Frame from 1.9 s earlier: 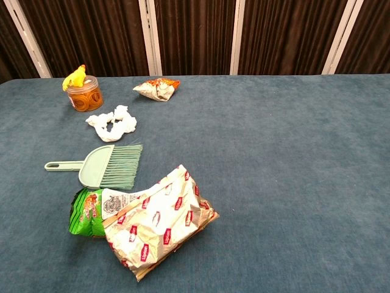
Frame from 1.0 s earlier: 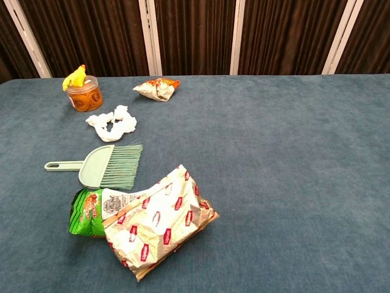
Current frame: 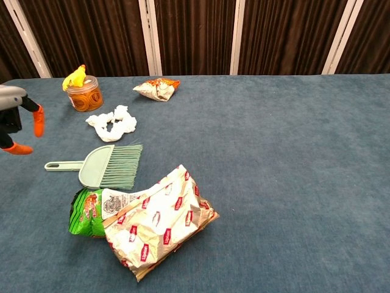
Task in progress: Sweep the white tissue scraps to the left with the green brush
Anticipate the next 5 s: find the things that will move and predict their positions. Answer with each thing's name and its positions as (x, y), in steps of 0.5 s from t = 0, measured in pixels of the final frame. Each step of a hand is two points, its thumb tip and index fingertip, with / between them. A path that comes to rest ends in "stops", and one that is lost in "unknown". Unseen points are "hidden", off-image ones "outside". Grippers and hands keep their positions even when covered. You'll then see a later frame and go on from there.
green hand brush: (104, 167) (104, 167) (104, 167) (104, 167) (104, 166) (102, 147) (110, 112) (123, 92) (127, 94) (119, 110) (80, 120)
long white tissue scrap: (110, 133) (110, 133) (110, 133) (110, 133) (110, 133) hidden (110, 133) (110, 133) (110, 133) (107, 133) (96, 134)
round white tissue scrap: (127, 125) (127, 125) (127, 125) (127, 125) (127, 125) (127, 125) (127, 125) (127, 125) (127, 125) (125, 125) (114, 127)
robot hand with orange fingertips: (31, 150)/(39, 136) (47, 162)/(55, 149) (57, 169)/(65, 158) (61, 173)/(68, 161) (63, 170)/(69, 159) (60, 137)/(66, 126) (68, 97)/(72, 85) (85, 80)/(86, 70) (93, 84)/(93, 73) (84, 102)/(86, 91) (39, 113)/(41, 104)

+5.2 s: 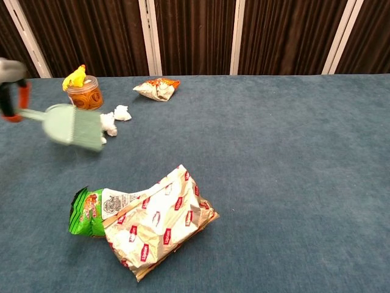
green hand brush: (65, 125) (35, 89) (90, 66) (116, 92) (117, 115) (67, 125) (18, 92) (71, 88) (92, 112) (61, 129) (15, 94)
small white tissue scrap: (122, 113) (122, 113) (122, 113) (122, 113) hidden hidden (61, 117) (60, 120) hidden hidden (60, 120)
ragged white tissue scrap: (100, 120) (97, 128) (97, 128) (97, 128) (97, 128) (85, 129) (86, 130) (96, 131) (96, 131) (95, 130) (70, 129)
long white tissue scrap: (92, 134) (74, 137) (76, 145) (76, 147) (76, 147) (72, 148) (44, 156) (30, 161) (32, 161) (32, 161) (31, 153)
round white tissue scrap: (109, 128) (120, 144) (121, 155) (121, 154) (121, 154) (121, 154) (121, 154) (121, 154) (110, 153) (92, 151) (57, 144)
robot hand with orange fingertips: (21, 118)/(23, 109) outside (47, 57)/(49, 47) (82, 86)/(83, 76) (83, 111)/(85, 102) (69, 117)/(68, 107) outside (68, 91)/(71, 80) (48, 99)/(53, 88) (16, 112)/(23, 101) outside

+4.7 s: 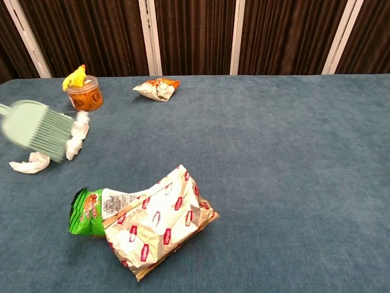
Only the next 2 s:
green hand brush: (29, 127) (6, 72) (68, 100) (47, 124) (52, 110)
ragged white tissue scrap: (80, 125) (63, 131) (63, 131) hidden (63, 131)
long white tissue scrap: (32, 161) (30, 148) (35, 149) stops
round white tissue scrap: (73, 147) (46, 142) (45, 142) hidden (45, 142)
robot hand with orange fingertips: outside outside (35, 88)/(40, 78) (7, 107)/(9, 96) (2, 98)/(6, 86)

